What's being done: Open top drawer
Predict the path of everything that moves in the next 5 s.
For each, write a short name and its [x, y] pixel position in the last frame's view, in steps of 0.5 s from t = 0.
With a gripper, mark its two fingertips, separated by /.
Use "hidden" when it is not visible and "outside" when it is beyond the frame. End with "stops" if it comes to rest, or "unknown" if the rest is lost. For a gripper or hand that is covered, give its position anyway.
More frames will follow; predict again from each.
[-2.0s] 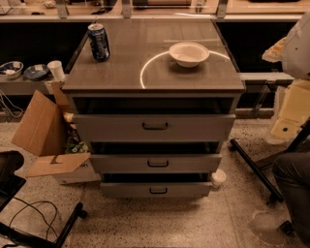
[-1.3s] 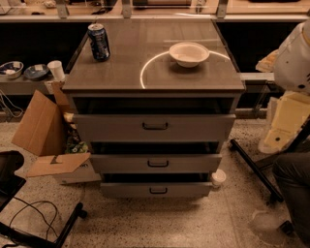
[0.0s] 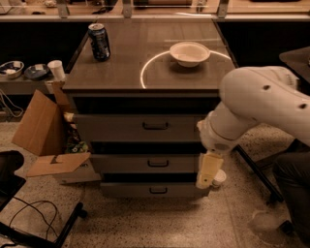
gray drawer with black handle: [155, 120] [155, 120] [155, 120] [154, 121] [154, 125] [154, 128] [154, 132] [154, 134] [154, 136] [154, 138] [154, 141]
robot gripper with yellow fingers: [201, 186]/[199, 126] [197, 175]/[195, 120] [193, 163]/[190, 115] [190, 154]/[187, 114] [190, 150]/[188, 124] [190, 145]/[189, 133] [194, 149]/[193, 142] [197, 152]/[196, 145] [199, 155]/[198, 148] [202, 159]/[201, 153] [205, 164]/[204, 158]

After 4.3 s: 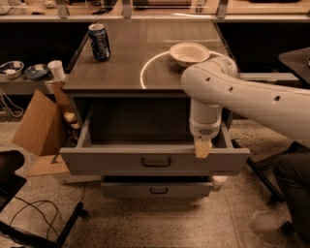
gray drawer with black handle: [155, 137] [154, 140] [154, 144] [154, 147] [154, 152] [154, 153] [154, 153] [154, 153] [154, 153] [154, 155] [154, 162]
robot gripper with yellow fingers: [201, 157]/[200, 151] [204, 162]/[203, 156] [207, 167]/[206, 162] [210, 172]/[209, 168] [220, 182]/[218, 176] [219, 182]/[218, 177] [220, 193]/[215, 163] [222, 203]/[213, 148] [221, 211]/[214, 157] [222, 220]/[217, 177] [227, 223]/[224, 209]

